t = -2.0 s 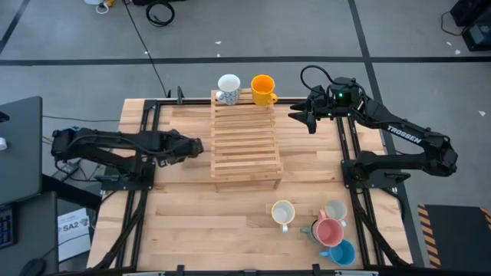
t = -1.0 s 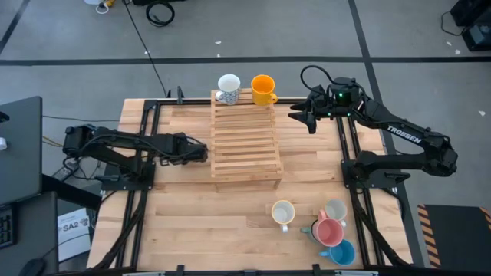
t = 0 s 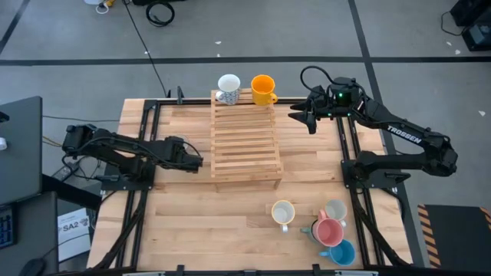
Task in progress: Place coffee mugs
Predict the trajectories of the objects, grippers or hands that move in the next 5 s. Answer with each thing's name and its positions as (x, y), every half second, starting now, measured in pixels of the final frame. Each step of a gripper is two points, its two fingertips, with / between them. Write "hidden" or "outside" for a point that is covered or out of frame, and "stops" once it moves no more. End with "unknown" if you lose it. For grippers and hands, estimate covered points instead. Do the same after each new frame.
white floral patterned mug: hidden (180, 149) (180, 149) (182, 147) hidden hidden hidden hidden (232, 108) (233, 108) (229, 108)
robot's left gripper: (171, 157)/(177, 159) (172, 157)/(176, 158) (172, 157)/(176, 158) (174, 156)/(177, 157) (174, 155)/(177, 156) (174, 151)/(177, 153) (180, 135)/(183, 137) (197, 108)/(200, 110) (213, 109)/(215, 111) stops

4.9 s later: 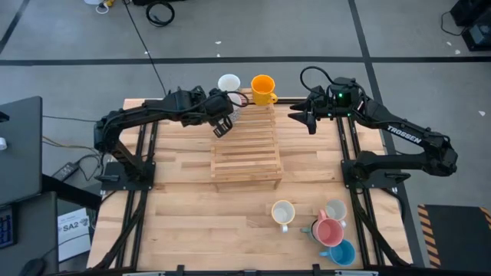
robot's left gripper: (215, 108)/(217, 111) (215, 109)/(217, 112) (213, 107)/(219, 114) (213, 106)/(218, 114) (212, 109)/(217, 118) (203, 139)/(208, 148) (208, 147)/(212, 155) stops
robot's right gripper: (288, 115)/(289, 108) (288, 115)/(289, 108) (288, 115)/(289, 108) (288, 115)/(289, 108) (288, 115)/(289, 108) (292, 132)/(290, 125) (317, 169)/(313, 162) (322, 186)/(320, 180) (318, 202)/(322, 199) (316, 211)/(322, 208) (316, 213)/(323, 210)

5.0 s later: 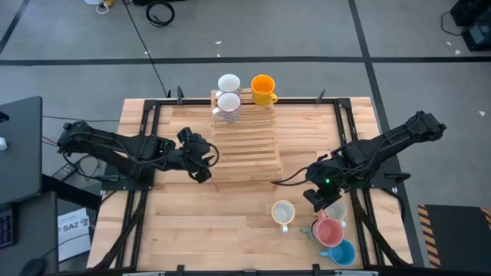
pink mug: (328, 230) (328, 230) (328, 230) (328, 230) (328, 230) (328, 230) (328, 230) (328, 230) (331, 229) (331, 228) (327, 219)

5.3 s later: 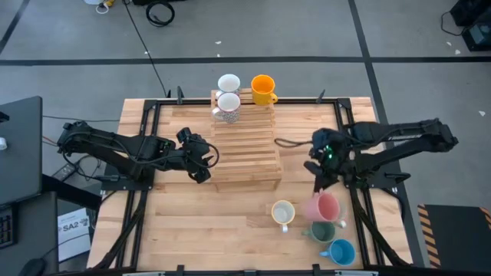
pink mug: (322, 207) (312, 179) (308, 170) (303, 162) stops
robot's right gripper: (315, 192)/(317, 193) (310, 164)/(312, 165) (305, 147)/(306, 148) (301, 145)/(303, 146) (301, 148)/(303, 149) (301, 149)/(303, 150) (301, 149)/(304, 151) (301, 148)/(305, 150) (306, 147)/(310, 149) (315, 140)/(319, 142) (313, 127)/(316, 126)

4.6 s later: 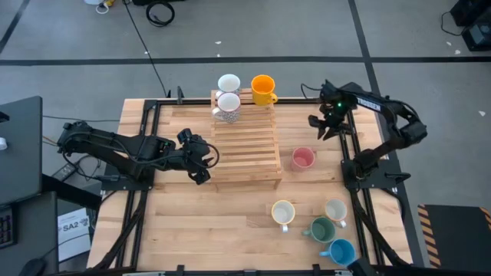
pink mug: (303, 159) (303, 159) (303, 159) (303, 159) (303, 159) (303, 159) (302, 159) (301, 159) (301, 157) (305, 145) (305, 143)
robot's right gripper: (317, 139)/(321, 140) (312, 125)/(314, 124) (304, 139)/(305, 135) (298, 151)/(297, 146) (293, 152)/(292, 147) (296, 153)/(295, 148) (296, 154)/(295, 149) (297, 152)/(297, 152) (302, 148)/(302, 148) (311, 136)/(311, 135) (311, 136)/(313, 135)

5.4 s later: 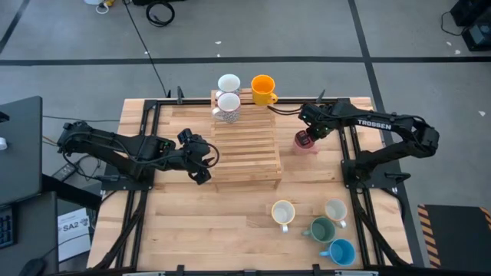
pink mug: (305, 143) (304, 143) (304, 143) (304, 143) (304, 143) (304, 143) (304, 143) (304, 143) (304, 143) (304, 143) (299, 120)
robot's right gripper: (311, 136)/(313, 135) (309, 138)/(315, 134) (310, 138)/(316, 135) (315, 144)/(320, 139) (321, 154)/(325, 148) (314, 156)/(318, 150) (312, 152)/(317, 146) (312, 153)/(315, 150) (313, 152)/(314, 151) (312, 152)/(313, 151) (309, 133)/(310, 132)

